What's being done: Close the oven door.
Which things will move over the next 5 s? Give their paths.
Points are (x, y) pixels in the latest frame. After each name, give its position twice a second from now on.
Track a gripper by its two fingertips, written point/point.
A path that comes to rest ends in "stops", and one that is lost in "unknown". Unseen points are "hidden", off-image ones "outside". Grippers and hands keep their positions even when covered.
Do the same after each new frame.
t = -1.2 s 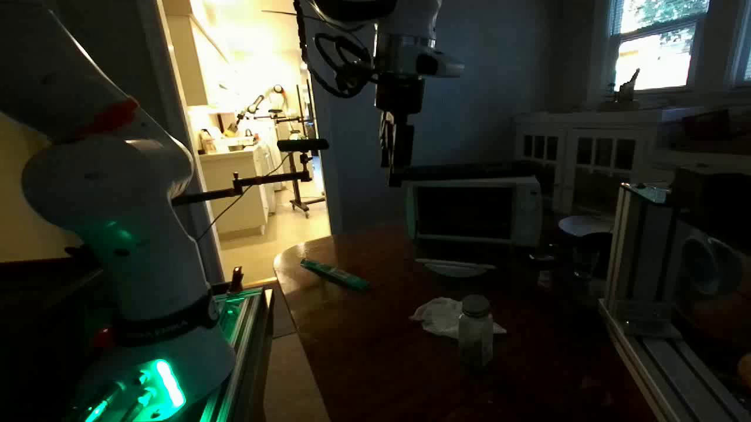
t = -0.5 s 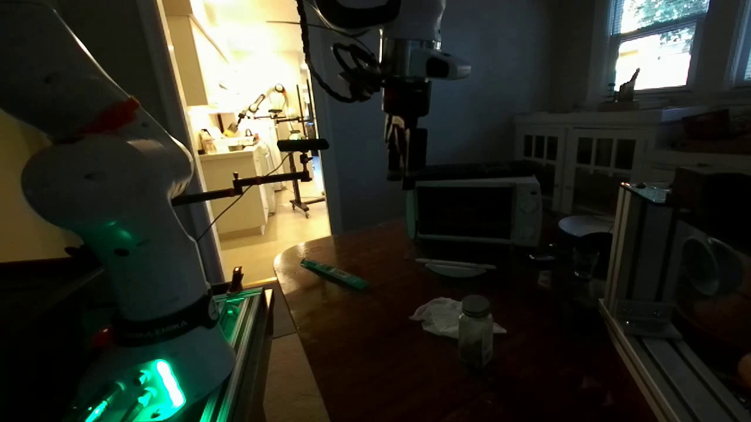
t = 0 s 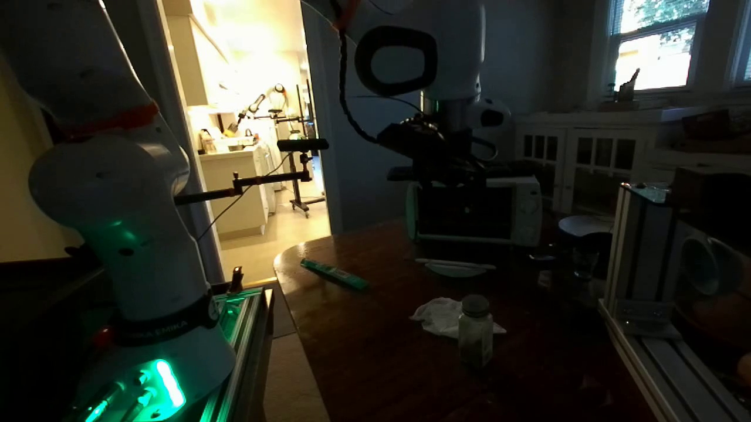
toaster oven door: (460, 254) (460, 254) (460, 254) (460, 254) (460, 254) (460, 254) (460, 254) (460, 254) (460, 246) (462, 231) (462, 220)
gripper: (463, 220)/(428, 202) (488, 234)/(448, 223) (485, 238)/(446, 226) (485, 259)/(456, 249) (484, 268)/(478, 267) (487, 275)/(487, 275) (492, 275)/(491, 275) (494, 275)/(494, 275) (499, 264)/(498, 264) (499, 229)/(498, 229) (495, 211)/(495, 211)

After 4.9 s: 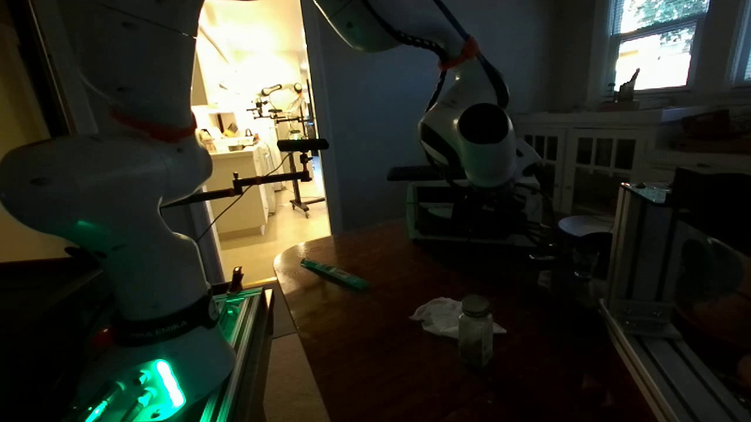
gripper: (496, 214)/(496, 214) (494, 204)/(494, 204) (497, 197)/(496, 197) (497, 194)/(497, 194) (497, 191)/(497, 191) (495, 190)/(495, 190) (495, 190)/(495, 190) (507, 198)/(497, 197) (501, 213)/(472, 204) (473, 246)/(444, 229) (478, 223)/(449, 210)

